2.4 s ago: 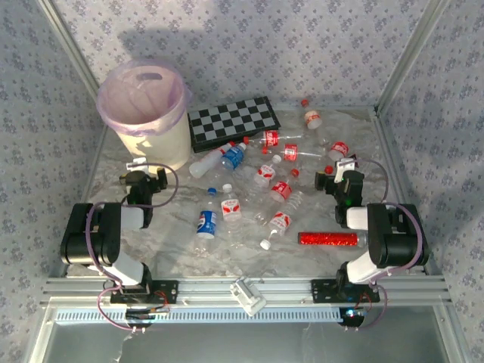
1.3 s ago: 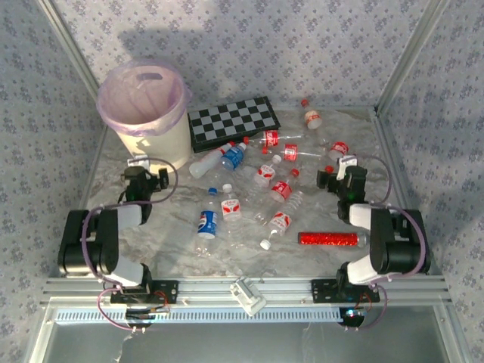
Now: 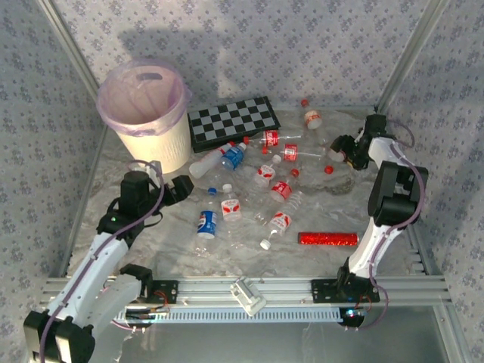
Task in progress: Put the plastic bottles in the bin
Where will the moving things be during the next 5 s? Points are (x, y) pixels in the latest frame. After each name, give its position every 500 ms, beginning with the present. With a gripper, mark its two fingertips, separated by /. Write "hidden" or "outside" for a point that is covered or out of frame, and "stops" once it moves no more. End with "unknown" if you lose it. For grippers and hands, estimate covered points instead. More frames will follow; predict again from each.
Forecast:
clear cola bottle with red label: (341, 147) (334, 147) (294, 151) (261, 159) (250, 160) (242, 143) (139, 57) (145, 92) hidden hidden hidden
robot's left gripper: (171, 189)/(190, 181) (174, 183)/(191, 173) (205, 162)/(220, 154) (235, 167)/(250, 160) (244, 161)/(254, 155) (238, 141)/(244, 139) (134, 59)/(142, 55) (137, 85)/(146, 82) (153, 122)/(162, 121) (153, 134)/(171, 133) (144, 123)/(170, 123)
robot's right gripper: (334, 149)/(348, 161) (335, 153)/(344, 160) (304, 157)/(313, 160) (264, 179)/(270, 178) (256, 179)/(262, 179) (256, 175)/(273, 174) (275, 193)/(295, 195) (287, 197)/(309, 200) (292, 198)/(315, 202) (292, 212)/(314, 220) (277, 222)/(299, 230)

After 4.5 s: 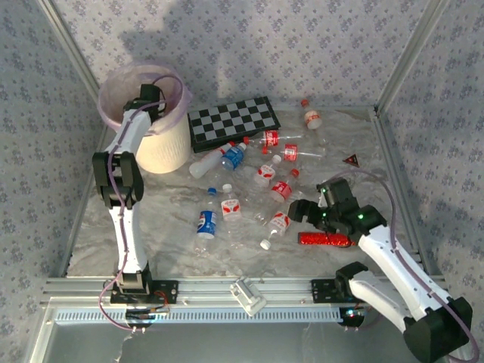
clear water bottle with white cap: (283, 218) (283, 218) (284, 218) (285, 218) (285, 218) (284, 214) (273, 198) (262, 181) (252, 171) (244, 167) (202, 131)
robot's left gripper: (153, 134)/(171, 133) (143, 122)/(170, 122) (123, 89)/(158, 91) (190, 135)/(215, 141) (210, 148)/(232, 150) (206, 155)/(228, 156) (200, 153)/(223, 154) (219, 154)/(236, 155) (237, 163)/(253, 165) (244, 167)/(254, 168) (203, 124)/(214, 126)
robot's right gripper: (292, 212)/(314, 220) (277, 222)/(298, 230) (271, 218)/(290, 225) (280, 216)/(293, 221) (281, 213)/(304, 217) (273, 223)/(298, 226) (275, 207)/(290, 209) (264, 192)/(275, 190) (252, 182)/(258, 178) (247, 182)/(255, 176) (267, 178)/(286, 172)

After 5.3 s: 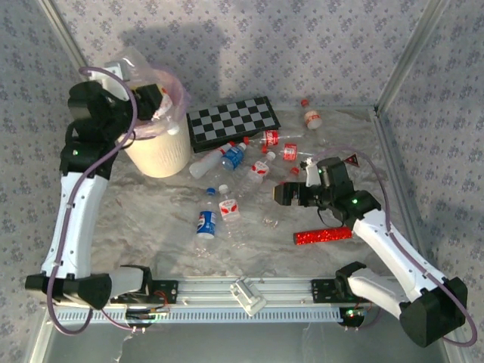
clear water bottle with white cap: (150, 87) (144, 95) (141, 101) hidden hidden hidden hidden hidden hidden hidden hidden
clear cola bottle with red label: (281, 197) (281, 197) (281, 197) (281, 197) (281, 197) (281, 197) (282, 197) (277, 176) (267, 168) (263, 164) (256, 143)
robot's left gripper: (144, 89)/(157, 87) (125, 80)/(138, 77) (145, 113)/(156, 111) (146, 122)/(167, 120) (143, 110)/(169, 109) (121, 86)/(153, 89) (186, 144)/(212, 151) (225, 165)/(245, 165) (250, 175)/(267, 174) (262, 174)/(273, 173) (264, 169)/(273, 169)
robot's right gripper: (275, 192)/(298, 192) (282, 195)/(306, 198) (290, 194)/(315, 203) (289, 198)/(313, 209) (275, 207)/(300, 216) (265, 214)/(288, 223) (271, 215)/(283, 219) (270, 202)/(283, 202) (265, 200)/(275, 196) (258, 196)/(268, 192) (257, 199)/(277, 191)

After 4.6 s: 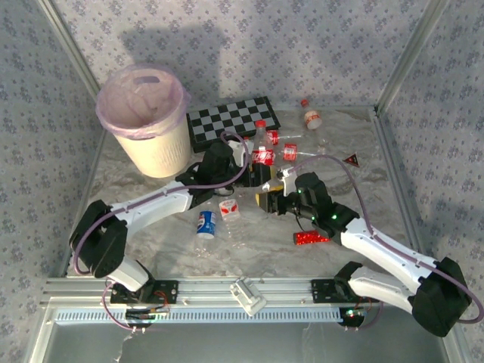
clear cola bottle with red label: (263, 163) (254, 138) (190, 91) (146, 85) (151, 107) (156, 117) (155, 120) stops
robot's left gripper: (263, 173)/(273, 173) (262, 159)/(271, 159) (192, 94)/(203, 94) (129, 94)/(141, 91) (143, 127)/(154, 126) (145, 136)/(165, 136) (144, 126)/(170, 128) (137, 103)/(166, 107) (164, 121)/(197, 136) (202, 172)/(228, 186) (199, 170)/(226, 184)
robot's right gripper: (258, 196)/(269, 192) (262, 199)/(283, 191) (272, 199)/(296, 192) (274, 201)/(298, 195) (275, 202)/(299, 197) (275, 202)/(300, 198) (280, 198)/(305, 197) (308, 188)/(331, 200) (332, 171)/(341, 196) (322, 146)/(326, 171) (311, 144)/(314, 167)

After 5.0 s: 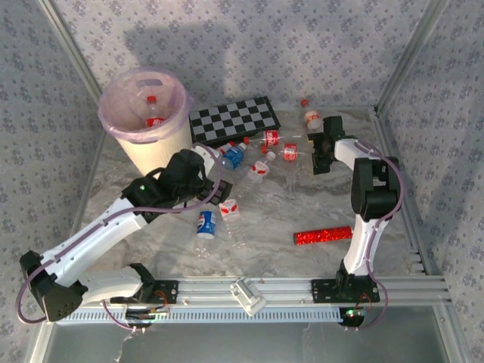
clear cola bottle with red label: (296, 153) (296, 153) (299, 150) (296, 159) (288, 172) (274, 185) (273, 187) (273, 188) (250, 145) (143, 55) (148, 85)
clear cola bottle with red label: (275, 138) (275, 138) (275, 138) (281, 142) stops
robot's left gripper: (200, 170)/(227, 184) (194, 169)/(222, 183) (194, 168)/(221, 183) (212, 165)/(237, 180) (244, 173)/(264, 189) (263, 176)/(281, 192) (266, 177)/(276, 187) (268, 178)/(275, 186) (244, 142)/(252, 147) (138, 61)/(149, 62) (139, 96)/(148, 96)
robot's right gripper: (311, 143)/(314, 167) (310, 146)/(312, 164) (313, 140)/(315, 154) (323, 130)/(326, 138) (298, 157)/(303, 161) (278, 168)/(283, 170) (278, 168)/(283, 170) (278, 171)/(290, 173) (293, 171)/(313, 175) (293, 174)/(313, 179) (296, 178)/(317, 184)

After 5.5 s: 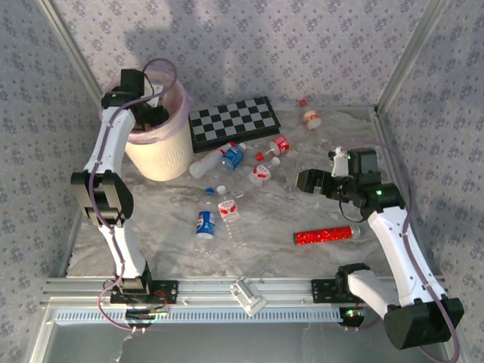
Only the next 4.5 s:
clear cola bottle with red label: (153, 115) hidden hidden hidden (163, 119) stops
clear bottle with pale orange label: (314, 124) (314, 124) (314, 124) (314, 124) (314, 124) (314, 123) (320, 117) (318, 116) (275, 143) (260, 157)
robot's left gripper: (157, 120)/(164, 121) (155, 126)/(171, 127) (138, 98)/(166, 102) (148, 116)/(180, 124) (188, 182)/(211, 184) (188, 184)/(210, 183) (192, 180)/(213, 179) (200, 168)/(219, 165) (219, 161)/(236, 156) (244, 170)/(263, 167)
robot's right gripper: (299, 180)/(322, 186) (302, 179)/(325, 185) (311, 170)/(337, 176) (327, 138)/(348, 142) (317, 136)/(337, 138) (310, 142)/(328, 145) (316, 146)/(329, 148) (318, 144)/(332, 147) (271, 185)/(283, 183) (259, 192)/(271, 189)

